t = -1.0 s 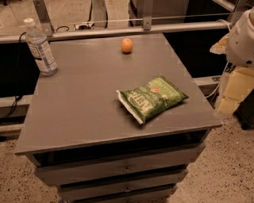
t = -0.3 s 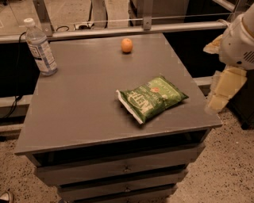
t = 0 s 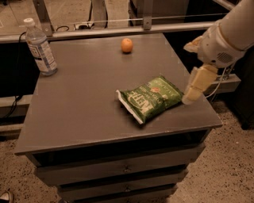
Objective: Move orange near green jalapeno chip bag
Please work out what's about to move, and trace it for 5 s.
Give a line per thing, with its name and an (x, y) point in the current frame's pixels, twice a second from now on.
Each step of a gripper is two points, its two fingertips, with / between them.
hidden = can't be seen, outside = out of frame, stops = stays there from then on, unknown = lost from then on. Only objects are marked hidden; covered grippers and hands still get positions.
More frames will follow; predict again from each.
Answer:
orange: (127, 46) (127, 46) (127, 46) (127, 46) (127, 46) (127, 46) (127, 46) (126, 46) (129, 45) (134, 44) (137, 48)
robot gripper: (186, 101)/(185, 48) (158, 89)/(163, 45) (137, 76)/(148, 40) (127, 65)/(141, 39) (122, 58)/(136, 38) (119, 55)/(131, 39) (116, 51)/(127, 38) (118, 48)/(124, 41) (121, 47)/(125, 41) (126, 46)/(131, 39) (129, 52)/(134, 43)

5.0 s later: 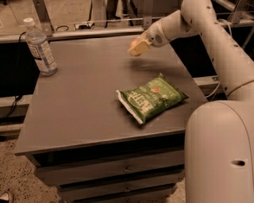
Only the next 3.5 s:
orange: (137, 48) (137, 57) (137, 65) (138, 71) (141, 75) (143, 77) stops
green jalapeno chip bag: (151, 99) (151, 99) (151, 99) (152, 100) (155, 103) stops
robot gripper: (129, 52)/(134, 43) (130, 61)/(134, 50) (131, 69)/(134, 58) (133, 78)/(136, 63) (140, 85)/(140, 63) (145, 90)/(144, 62) (149, 90)/(149, 59) (173, 79)/(172, 51)

